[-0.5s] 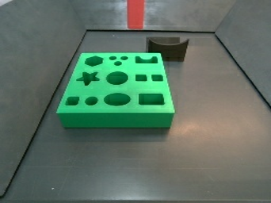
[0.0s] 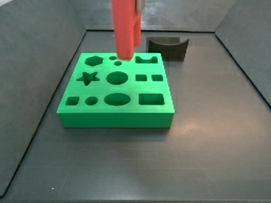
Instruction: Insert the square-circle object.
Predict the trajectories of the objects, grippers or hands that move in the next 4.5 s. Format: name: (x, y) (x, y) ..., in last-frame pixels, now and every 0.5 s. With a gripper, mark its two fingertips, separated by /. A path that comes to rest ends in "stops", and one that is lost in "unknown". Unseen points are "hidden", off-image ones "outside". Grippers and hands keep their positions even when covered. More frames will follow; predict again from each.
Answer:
red square-circle peg: (126, 21) (110, 37) (93, 52) (90, 56) (80, 67) (73, 74) (73, 79) (78, 83) (78, 89) (79, 96)
robot gripper: (140, 12)/(119, 10) (122, 31)/(106, 26) (104, 50)/(92, 43) (96, 56)/(91, 47) (83, 69)/(82, 60) (72, 77)/(75, 68) (72, 81)/(76, 72) (77, 86)/(80, 76) (77, 94)/(80, 85) (76, 103)/(80, 93)

